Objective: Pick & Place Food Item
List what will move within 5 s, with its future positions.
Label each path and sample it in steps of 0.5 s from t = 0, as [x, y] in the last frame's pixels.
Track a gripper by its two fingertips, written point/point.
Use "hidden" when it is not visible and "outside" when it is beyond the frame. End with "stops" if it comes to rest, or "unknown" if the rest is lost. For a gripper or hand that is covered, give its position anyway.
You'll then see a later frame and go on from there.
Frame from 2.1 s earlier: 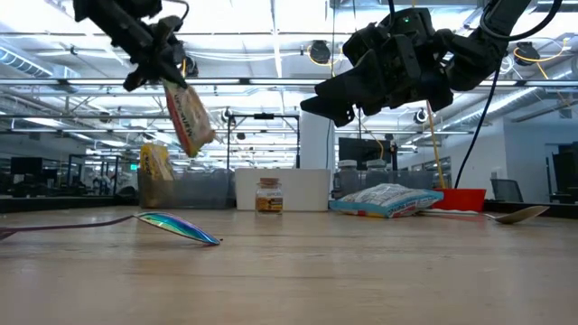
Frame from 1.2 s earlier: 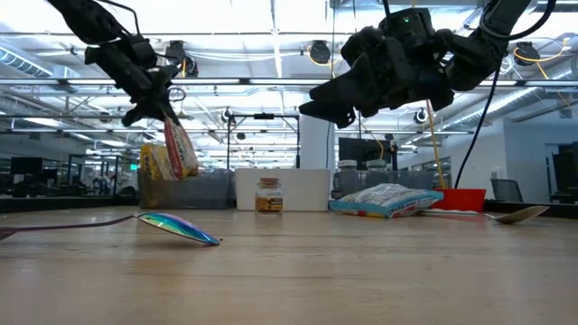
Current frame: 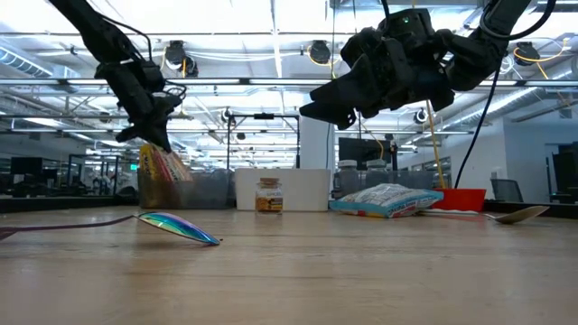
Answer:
robot's left gripper: [170, 153]/[170, 153] [170, 153]/[170, 153] [176, 145]/[176, 145] [172, 142]/[179, 137] [196, 101]/[199, 94] [209, 104]/[209, 94] [215, 112]/[214, 102] [224, 164]/[224, 158] [245, 205]/[248, 200] [259, 218]/[266, 216] [269, 224]/[276, 223]
robot's right gripper: [310, 95]/[300, 110] [310, 95]/[300, 111] [311, 98]/[301, 113] [312, 100]/[302, 115] [308, 111]/[302, 123] [314, 110]/[308, 121] [308, 69]/[303, 88] [305, 56]/[303, 76] [305, 66]/[305, 84] [306, 70]/[306, 86] [306, 78]/[306, 94]

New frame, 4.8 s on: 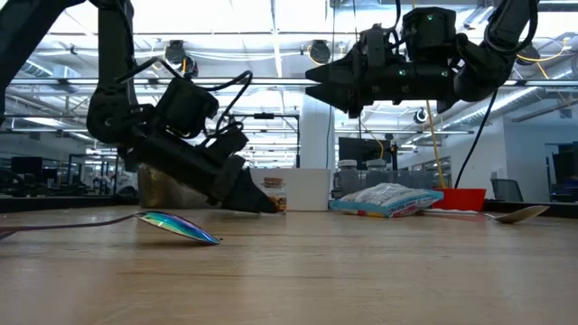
small corked spice jar: [273, 197] [272, 197] [266, 191] [261, 172] [271, 143] [277, 126] [282, 117] [287, 108] stops
robot's left gripper: [267, 218]/[274, 216] [274, 226]/[281, 226] [276, 220]/[280, 221] [261, 182]/[261, 180] [271, 162]/[270, 161] [286, 138]/[286, 140] [291, 132]/[291, 133] [294, 127]/[294, 127] stops
robot's right gripper: [306, 76]/[306, 92] [306, 79]/[307, 95] [306, 82]/[307, 97] [297, 109]/[297, 118] [286, 101]/[285, 107] [286, 104]/[287, 111] [284, 100]/[285, 108] [284, 101]/[285, 108] stops

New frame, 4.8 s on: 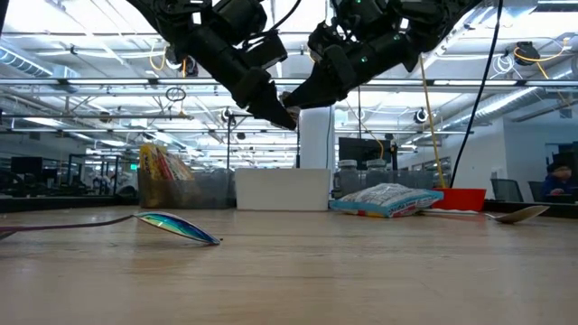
small corked spice jar: [287, 110] [296, 113] [311, 115] [354, 112] [360, 134] [356, 163] [353, 180] [353, 184] [355, 187] [359, 189] [363, 191]
robot's left gripper: [294, 125]/[295, 127] [289, 122]/[289, 124] [251, 122]/[249, 121] [242, 143]/[236, 134] [269, 115]/[264, 103] [277, 97]/[270, 84] stops
robot's right gripper: [284, 103]/[285, 107] [289, 109]/[290, 112] [310, 108]/[312, 110] [353, 100]/[358, 101] [362, 132]/[367, 134] [351, 162]/[357, 164] [349, 170]/[355, 172] [344, 181]/[351, 183] [345, 184]/[352, 185] [345, 170]/[351, 172] [352, 179]/[358, 181]

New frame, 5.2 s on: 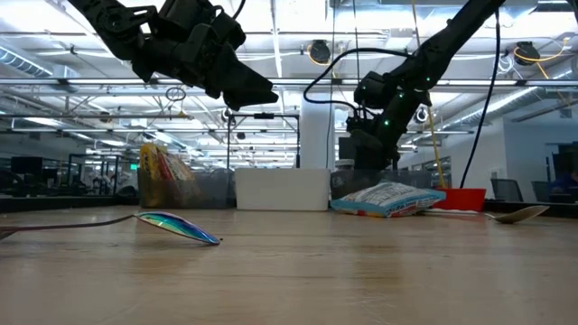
robot's right gripper: [354, 181]/[360, 182] [352, 189]/[359, 190] [351, 189]/[359, 190] [350, 170]/[358, 172] [362, 134]/[370, 136] [369, 151]/[378, 153] [371, 148]/[380, 153] [369, 156]/[380, 163] [365, 163]/[377, 171] [367, 166]/[375, 172] [364, 167]/[371, 172]

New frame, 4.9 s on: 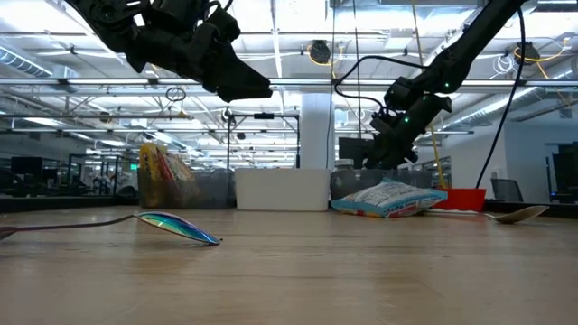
robot's left gripper: [272, 94]/[269, 85] [272, 95]/[268, 85] [271, 97]/[267, 88] [270, 98]/[267, 89] [265, 103]/[263, 96] [255, 107]/[248, 93] [267, 63]/[263, 47] [277, 77]/[271, 60] [278, 81]/[272, 65] [277, 87]/[276, 74] [277, 90]/[276, 77]
robot's right gripper: [367, 167]/[374, 172] [362, 170]/[368, 173] [362, 174]/[368, 174] [365, 177]/[373, 177] [375, 145]/[384, 147] [373, 138]/[383, 147] [405, 40]/[393, 66] [397, 53]/[385, 81] [428, 131]/[414, 134] [525, 161]/[497, 152] [554, 210]/[525, 194]

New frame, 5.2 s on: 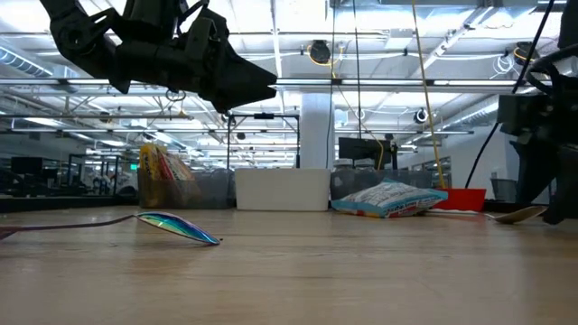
blue and white snack bag: [388, 200] [389, 200] [375, 199] [310, 197] [273, 200] stops
silver spoon: [488, 215] [473, 211] [451, 192] [404, 102] [370, 44] [347, 49] [324, 37] [315, 29] [316, 32] [316, 35] [318, 41]
robot's left gripper: [276, 92]/[276, 79] [276, 94]/[275, 81] [276, 93]/[275, 80] [276, 94]/[276, 83] [283, 81]/[281, 69] [304, 56]/[297, 46] [292, 59]/[281, 43] [289, 53]/[275, 34] [290, 62]/[280, 47] [288, 55]/[286, 52] [290, 63]/[289, 61]
robot's right gripper: [548, 219]/[522, 202] [525, 217]/[510, 205] [498, 194]/[498, 194] [440, 56]/[440, 56] outside [391, 24]/[391, 24] outside outside [367, 0]/[367, 0] [368, 2]/[368, 2] [367, 4]/[365, 7]

